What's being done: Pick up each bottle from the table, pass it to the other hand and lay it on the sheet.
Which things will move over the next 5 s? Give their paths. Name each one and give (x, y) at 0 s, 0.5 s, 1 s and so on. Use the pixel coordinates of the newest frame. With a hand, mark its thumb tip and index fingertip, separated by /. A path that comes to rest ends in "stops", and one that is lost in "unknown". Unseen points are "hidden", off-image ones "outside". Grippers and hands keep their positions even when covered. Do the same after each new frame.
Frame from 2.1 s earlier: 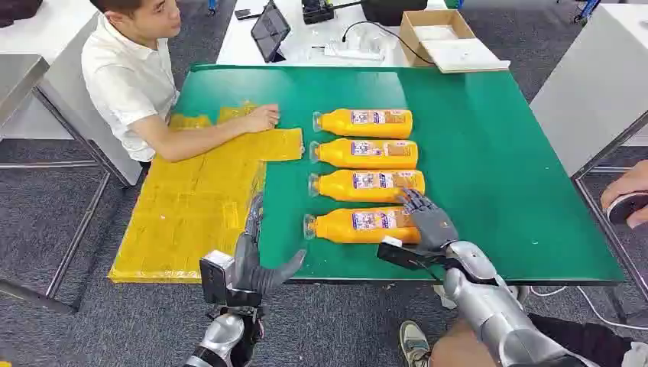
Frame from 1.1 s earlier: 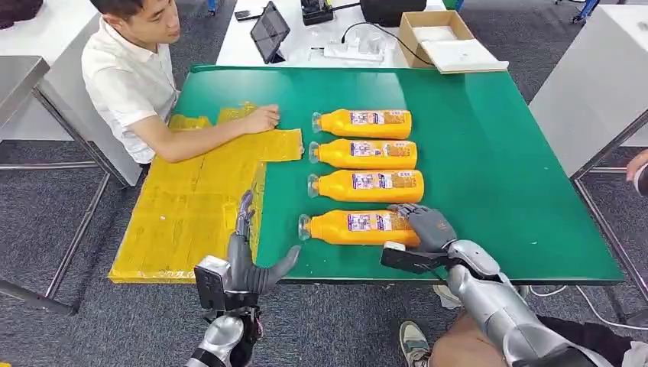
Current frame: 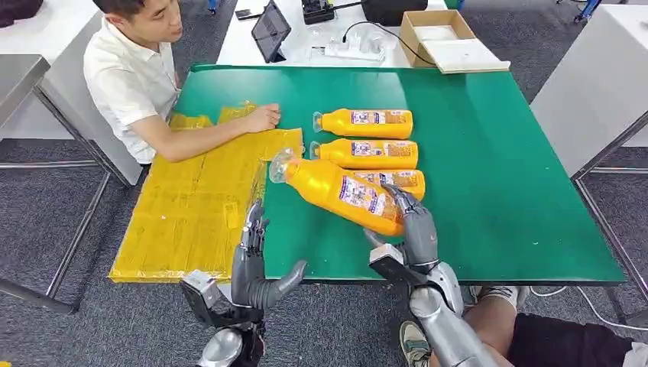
orange detergent bottle: (342, 195) (317, 201) (306, 201) (259, 233) (253, 247) (250, 251) (256, 250) (251, 224) (245, 202) (241, 194) (240, 197)
left robot hand: (305, 262)/(256, 202) (302, 263)/(257, 200) (304, 263)/(258, 199) (308, 266)/(267, 194) (289, 266)/(256, 193) (283, 266)/(259, 218) (286, 266)/(267, 222) (265, 247)/(247, 199) (247, 226)/(234, 178) (246, 211)/(241, 170) (246, 214)/(241, 173)
right robot hand: (366, 229)/(384, 185) (337, 240)/(358, 190) (325, 242)/(347, 191) (296, 276)/(300, 217) (282, 287)/(290, 231) (281, 289)/(288, 235) (283, 306)/(296, 234) (303, 308)/(314, 241) (319, 305)/(326, 243) (321, 298)/(330, 236) (322, 298)/(330, 237)
operator's left hand: outside outside outside outside outside outside outside outside (583, 310)/(546, 321) (528, 302)/(493, 314) (518, 312)/(480, 328)

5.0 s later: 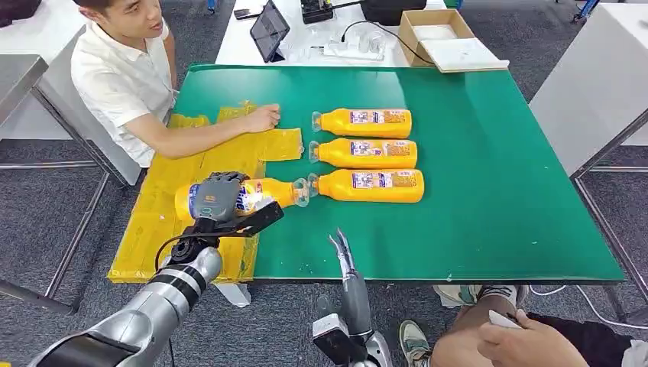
orange detergent bottle: (240, 197) (240, 197) (243, 214) (242, 213) (242, 210) (241, 209) (239, 210) (234, 161) (233, 114) (235, 105) (235, 105)
orange detergent bottle: (369, 186) (369, 186) (369, 186) (370, 187) (372, 190) (375, 200) (378, 221) stops
left robot hand: (246, 214)/(241, 173) (246, 214)/(241, 173) (255, 229)/(252, 182) (253, 213)/(236, 166) (249, 186)/(210, 140) (246, 170)/(193, 122) (246, 172)/(189, 117) (241, 178)/(178, 125) (242, 195)/(172, 144) (250, 206)/(179, 152) (258, 209)/(189, 151)
right robot hand: (322, 298)/(330, 237) (322, 298)/(330, 237) (321, 294)/(329, 237) (320, 296)/(328, 239) (320, 298)/(329, 242) (320, 301)/(330, 245) (322, 303)/(334, 246) (321, 308)/(336, 246) (361, 274)/(375, 214) (392, 247)/(403, 194) (398, 243)/(408, 197)
seated man's right hand: (275, 105)/(279, 114) (275, 105)/(279, 114) (274, 106)/(278, 115) (288, 126)/(293, 135) (313, 160)/(319, 170) (316, 183)/(323, 195) (285, 190)/(296, 206) (263, 145)/(278, 161) (262, 106)/(270, 119) (266, 114)/(269, 125) (266, 135)/(270, 144)
operator's right hand: outside outside outside outside outside outside outside outside (643, 168)/(634, 148) (637, 174)/(623, 156) (628, 183)/(604, 168)

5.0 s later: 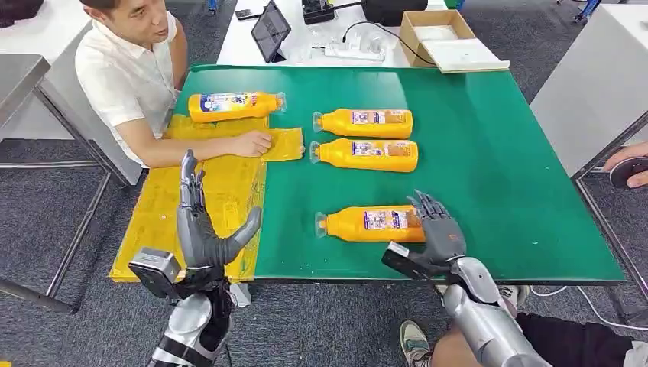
orange detergent bottle: (380, 224) (379, 221) (379, 221) (373, 220) (358, 221) (339, 212) (287, 214) (254, 227) (231, 227) (219, 223) (232, 211)
left robot hand: (258, 209)/(189, 151) (265, 212)/(199, 150) (266, 210)/(201, 148) (264, 214)/(200, 153) (259, 235)/(199, 178) (284, 259)/(242, 191) (297, 266)/(254, 206) (297, 255)/(262, 186) (283, 247)/(252, 183) (267, 244)/(234, 202) (257, 229)/(207, 193)
right robot hand: (398, 243)/(408, 197) (399, 239)/(408, 197) (399, 237)/(407, 201) (396, 239)/(406, 204) (380, 254)/(402, 210) (356, 250)/(385, 205) (308, 252)/(330, 206) (284, 270)/(296, 212) (267, 275)/(277, 214) (261, 286)/(276, 220) (277, 300)/(292, 238)
seated man's right hand: (266, 135)/(270, 144) (266, 135)/(270, 144) (266, 135)/(270, 144) (264, 132)/(269, 140) (257, 122)/(265, 126) (259, 132)/(272, 137) (260, 126)/(272, 127) (259, 127)/(265, 133) stops
operator's right hand: (628, 183)/(604, 168) (610, 187)/(592, 172) (602, 192)/(585, 179) (604, 187)/(587, 176) outside (631, 260)/(608, 242) (640, 300)/(622, 278) (644, 320)/(633, 299) (643, 321)/(630, 301) (634, 303)/(614, 284) (622, 275)/(602, 253)

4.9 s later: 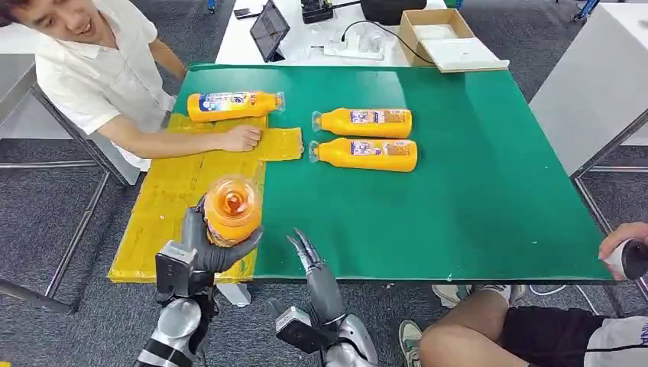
orange detergent bottle: (232, 213) (235, 205) (246, 210) (247, 213) (249, 215) (248, 216) (248, 216) (247, 216) (245, 216) (242, 217) (238, 198)
orange detergent bottle: (366, 154) (366, 154) (366, 154) (366, 154) (366, 154) (366, 154) (369, 154) (378, 217) (379, 231) (379, 227) (378, 225)
left robot hand: (260, 229)/(206, 197) (245, 229)/(215, 179) (249, 226)/(241, 186) (254, 229)/(248, 188) (259, 232)/(256, 191) (271, 224)/(264, 175) (247, 204)/(199, 140) (231, 214)/(160, 151) (238, 216)/(168, 154) (250, 214)/(186, 151) (258, 215)/(198, 152)
right robot hand: (270, 301)/(288, 237) (304, 294)/(312, 239) (305, 290)/(314, 236) (305, 289)/(314, 236) (305, 288)/(315, 236) (313, 287)/(323, 237) (310, 289)/(332, 228) (355, 273)/(383, 215) (370, 261)/(395, 206) (374, 252)/(396, 199) (374, 246)/(393, 198)
seated man's right hand: (256, 129)/(260, 136) (258, 129)/(262, 136) (256, 129)/(260, 136) (257, 129)/(261, 136) (257, 130)/(261, 137) (256, 124)/(260, 132) (313, 137)/(317, 149) (326, 197)/(331, 213) (323, 208)/(327, 227) (319, 203)/(323, 226) (306, 193)/(310, 213)
operator's right hand: (620, 276)/(599, 254) (630, 273)/(613, 248) (637, 278)/(620, 252) (630, 276)/(614, 254) (624, 274)/(609, 255) (633, 275)/(616, 252) outside (622, 139)/(596, 120) (604, 153)/(583, 134) (583, 170)/(566, 152) (588, 169)/(570, 152)
operator's left hand: outside (605, 289)/(560, 300) (542, 284)/(502, 300) (582, 278)/(548, 295) (622, 273)/(594, 290) outside outside outside outside outside outside

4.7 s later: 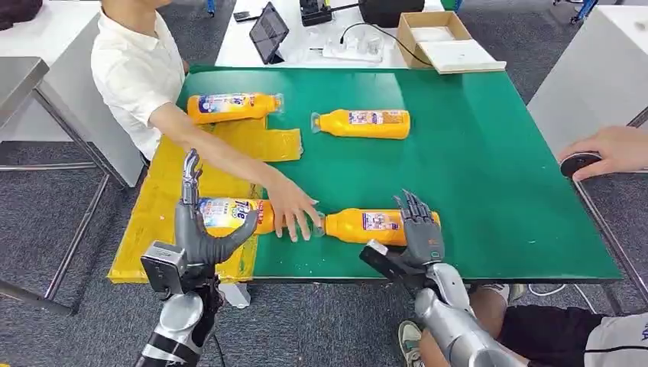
orange detergent bottle: (241, 217) (237, 185) (232, 153) (228, 127) stops
orange detergent bottle: (379, 226) (378, 224) (378, 221) (371, 217) (344, 203) (327, 182) (282, 189) (254, 212) (233, 221) (234, 217) (218, 194)
left robot hand: (255, 213)/(193, 150) (259, 217)/(201, 153) (263, 221)/(209, 155) (263, 222)/(210, 158) (253, 216)/(198, 165) (277, 235)/(234, 175) (297, 246)/(260, 183) (288, 237)/(262, 172) (283, 229)/(246, 172) (280, 227)/(253, 193) (254, 201)/(210, 172)
right robot hand: (376, 248)/(396, 197) (373, 244)/(391, 199) (371, 240)/(386, 201) (366, 236)/(377, 200) (351, 228)/(356, 184) (335, 210)/(345, 161) (294, 218)/(301, 170) (267, 246)/(269, 188) (253, 260)/(254, 196) (251, 269)/(266, 200) (252, 288)/(268, 209)
seated man's right hand: (317, 202)/(321, 226) (299, 187)/(303, 205) (281, 173)/(285, 184) (266, 161)/(271, 167) (266, 159)/(272, 164) (264, 159)/(270, 165) (263, 158)/(269, 165) (264, 158)/(271, 163) (265, 158)/(271, 163) (263, 156)/(268, 162) (260, 137)/(265, 145)
operator's right hand: (574, 177)/(559, 159) (597, 163)/(578, 148) (620, 148)/(597, 136) (639, 136)/(613, 127) outside (631, 236)/(610, 217) (646, 290)/(638, 267) outside outside outside outside

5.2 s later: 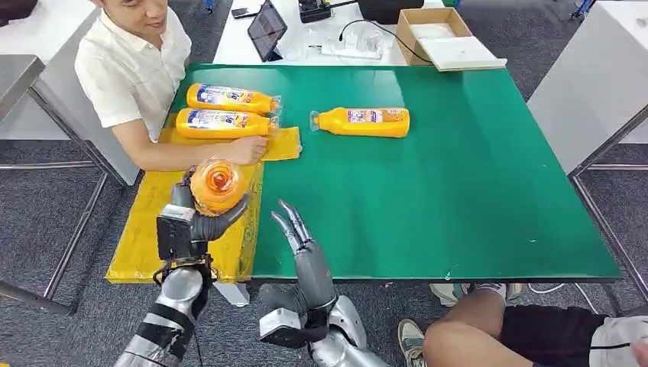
orange detergent bottle: (218, 190) (219, 172) (215, 179) (207, 208) (219, 214) (218, 214) (218, 214) (218, 214) (221, 197) (224, 183) (226, 170)
orange detergent bottle: (363, 123) (363, 123) (363, 123) (363, 123) (363, 123) (363, 123) (381, 159) (371, 227) (367, 225) (359, 221) (348, 215)
left robot hand: (247, 197)/(195, 168) (225, 190)/(220, 147) (223, 197)/(218, 154) (224, 222)/(213, 185) (243, 239)/(253, 183) (260, 217)/(247, 153) (243, 194)/(193, 131) (238, 235)/(176, 173) (250, 228)/(189, 166) (253, 224)/(196, 167) (252, 223)/(198, 173)
right robot hand: (263, 290)/(272, 213) (283, 282)/(292, 206) (292, 281)/(301, 207) (305, 282)/(315, 210) (310, 279)/(320, 210) (312, 281)/(322, 213) (294, 296)/(319, 220) (388, 264)/(410, 211) (389, 249)/(401, 199) (384, 241)/(392, 194) (377, 238)/(382, 193)
seated man's right hand: (262, 138)/(267, 145) (263, 139)/(267, 146) (263, 139)/(267, 146) (263, 139)/(267, 146) (263, 139)/(267, 146) (293, 114)/(299, 121) (346, 160)/(341, 178) (324, 213)/(328, 234) (274, 186)/(278, 211) (255, 178)/(259, 200) (257, 182)/(262, 198)
operator's right hand: outside outside outside outside outside outside outside (605, 152)/(582, 133) (577, 169)/(559, 151) outside outside
operator's left hand: outside (570, 302)/(532, 318) (548, 317)/(510, 339) (585, 314)/(526, 329) (628, 293)/(594, 299) outside outside outside outside outside outside

